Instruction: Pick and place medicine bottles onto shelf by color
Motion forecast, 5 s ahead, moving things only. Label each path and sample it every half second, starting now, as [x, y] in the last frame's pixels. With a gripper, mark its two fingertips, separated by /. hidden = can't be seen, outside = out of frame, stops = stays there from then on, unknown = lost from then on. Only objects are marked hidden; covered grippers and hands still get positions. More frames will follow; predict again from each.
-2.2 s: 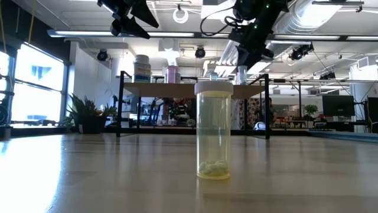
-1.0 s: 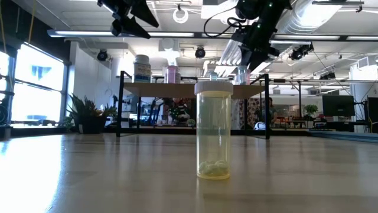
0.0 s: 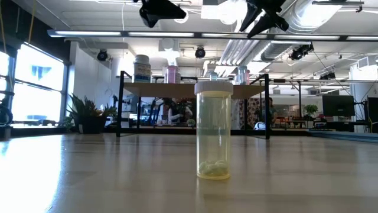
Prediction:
yellow pill bottle with white cap: [213, 130] [213, 130] [213, 130] [213, 130] [214, 129] [222, 119] [215, 88] [203, 52] [194, 55] [197, 71] [198, 75]
robot's left gripper: [185, 14]/outside [206, 23]/outside [231, 57]/[228, 21] [238, 111]/[239, 86] [238, 110]/[239, 97] [242, 105]/[245, 97] [241, 52]/[246, 43] [208, 38]/[212, 35] [196, 51]/[199, 49] [202, 66]/[205, 65] [201, 69]/[205, 67]
robot's right gripper: [241, 31]/[247, 37] [241, 31]/[247, 37] [243, 33]/[249, 38] [244, 34]/[250, 39] [244, 34]/[250, 39] [244, 34]/[250, 39] [245, 35]/[251, 40] [247, 38]/[254, 43] [251, 47]/[259, 51] stops

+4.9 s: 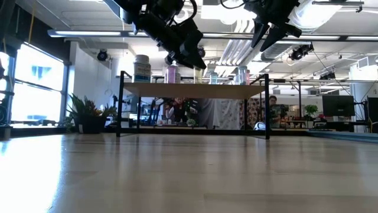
robot's left gripper: [202, 68]/[205, 67] [199, 68]/[207, 66] [199, 42]/[207, 37] outside outside [90, 31]/[72, 9] [93, 57]/[79, 42] [96, 59]/[84, 47] stops
robot's right gripper: [252, 48]/[260, 52] [252, 47]/[260, 51] [248, 37]/[254, 43] outside/[249, 8] outside/[246, 2] outside outside [291, 21]/[289, 31] [296, 57]/[293, 66] [297, 63]/[294, 71] [297, 63]/[294, 72]

